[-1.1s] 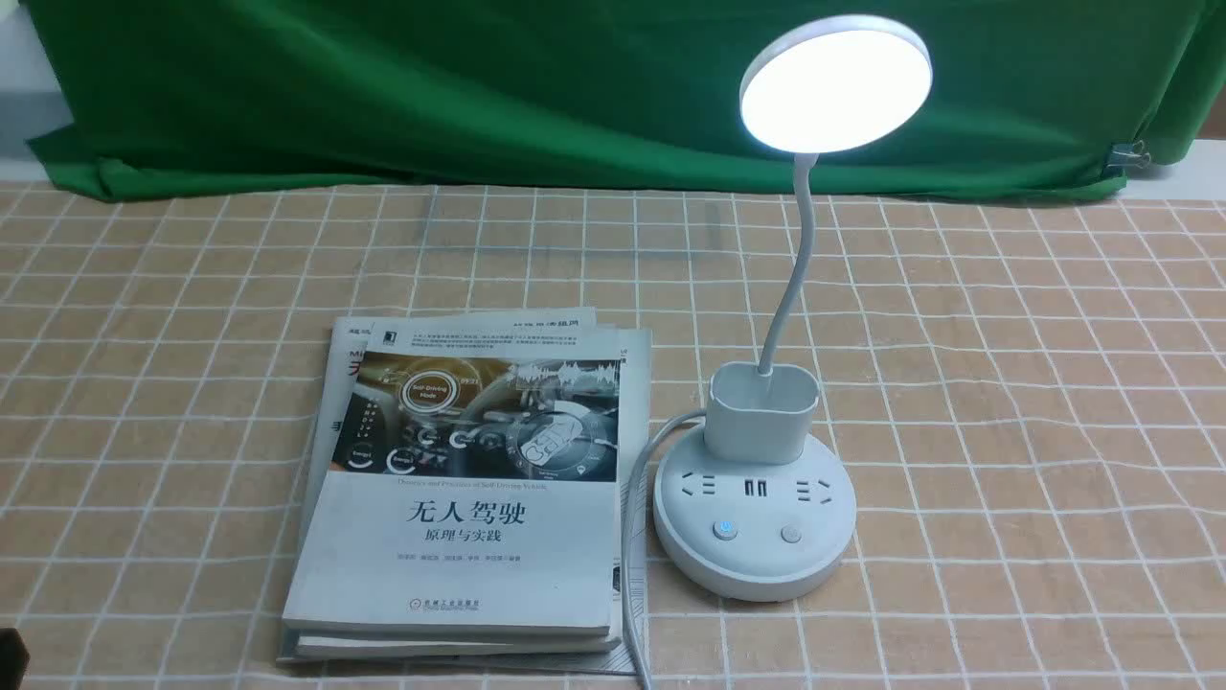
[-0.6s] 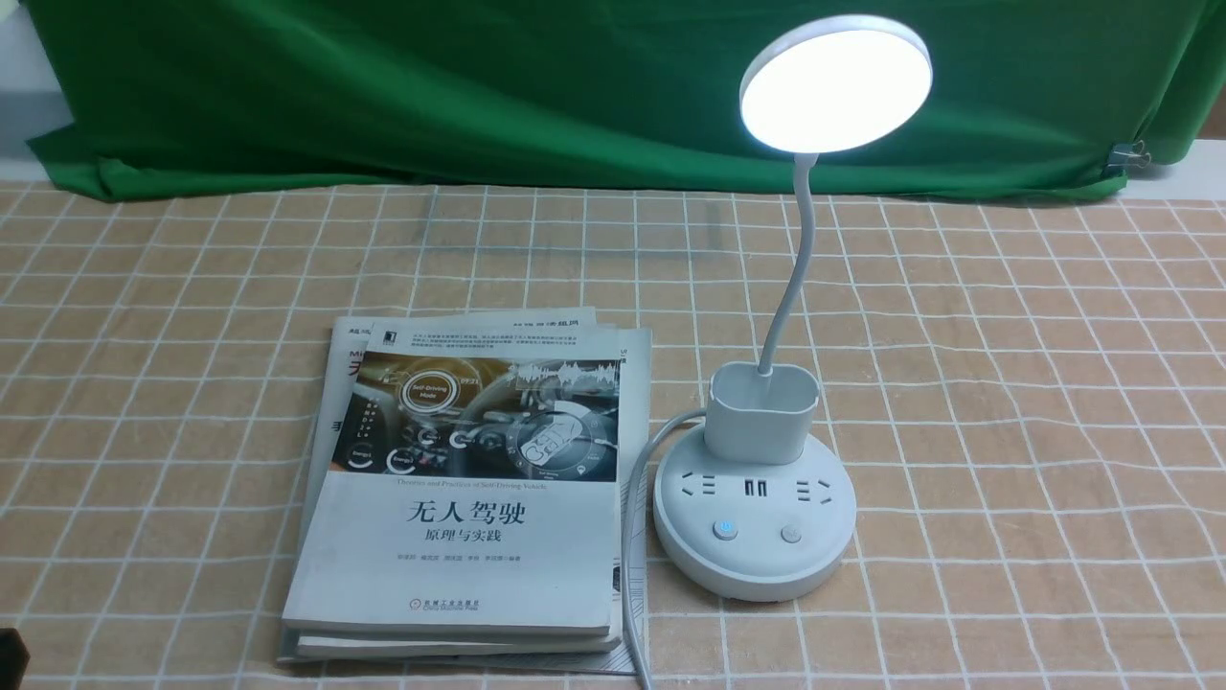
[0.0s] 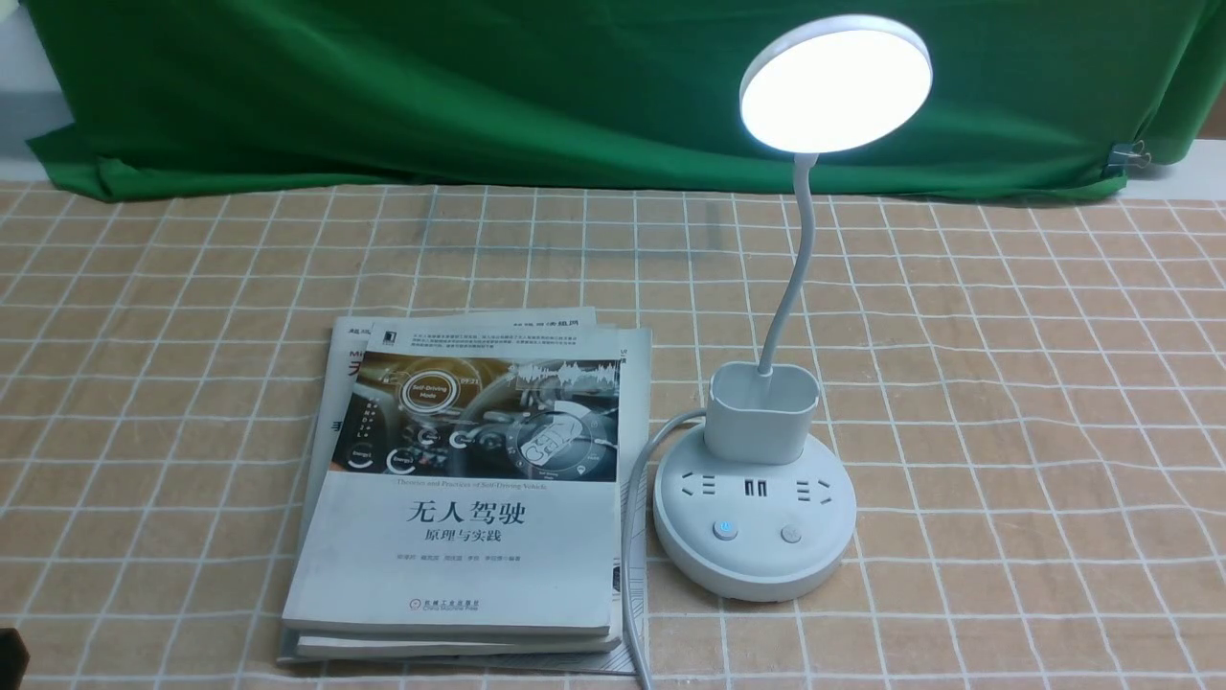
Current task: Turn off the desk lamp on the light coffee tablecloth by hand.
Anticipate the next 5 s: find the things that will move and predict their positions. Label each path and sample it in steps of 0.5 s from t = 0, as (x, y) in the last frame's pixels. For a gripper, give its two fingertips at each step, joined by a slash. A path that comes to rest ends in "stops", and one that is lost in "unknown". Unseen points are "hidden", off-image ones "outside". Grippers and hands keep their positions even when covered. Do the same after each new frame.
robot's right gripper: outside outside outside (1165, 584)/(1172, 583) (899, 587)/(904, 585) (786, 525)/(791, 523) (784, 525)/(789, 523) (784, 498)/(789, 496) (785, 527)/(790, 525) (788, 493)/(793, 490) (859, 534)/(864, 532)

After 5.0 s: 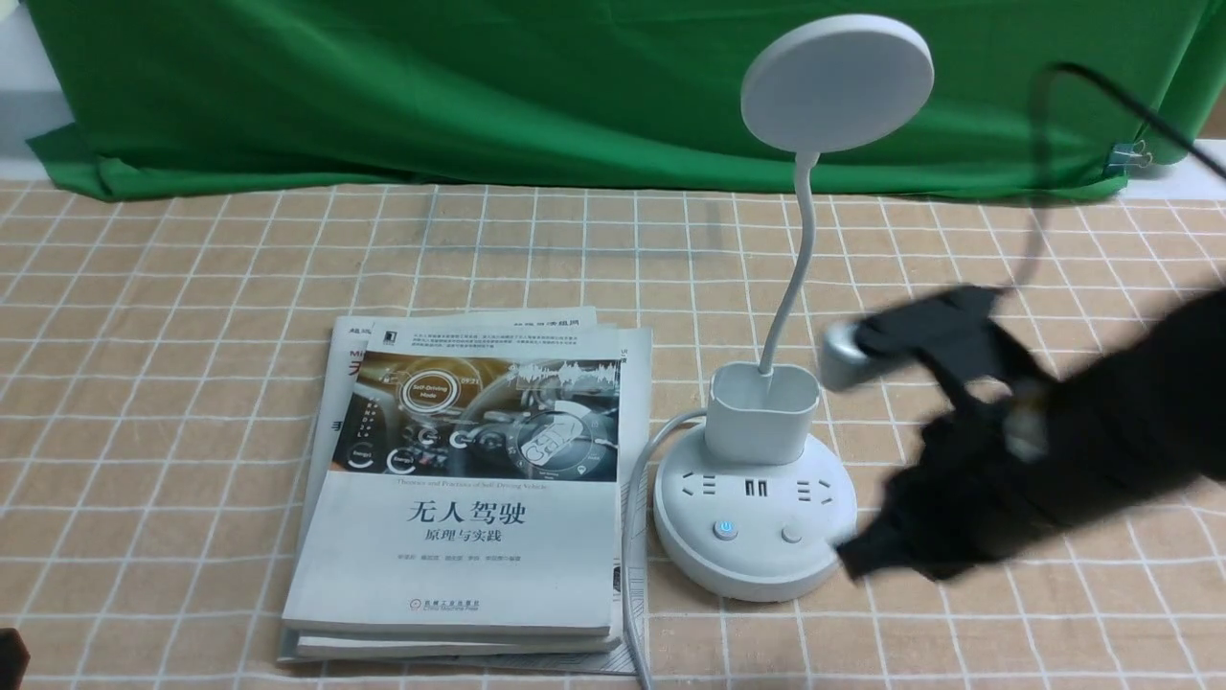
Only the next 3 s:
robot's right gripper: (873, 544)/(879, 541) (994, 608)/(1005, 603) (1149, 541)/(1154, 540) outside outside stops

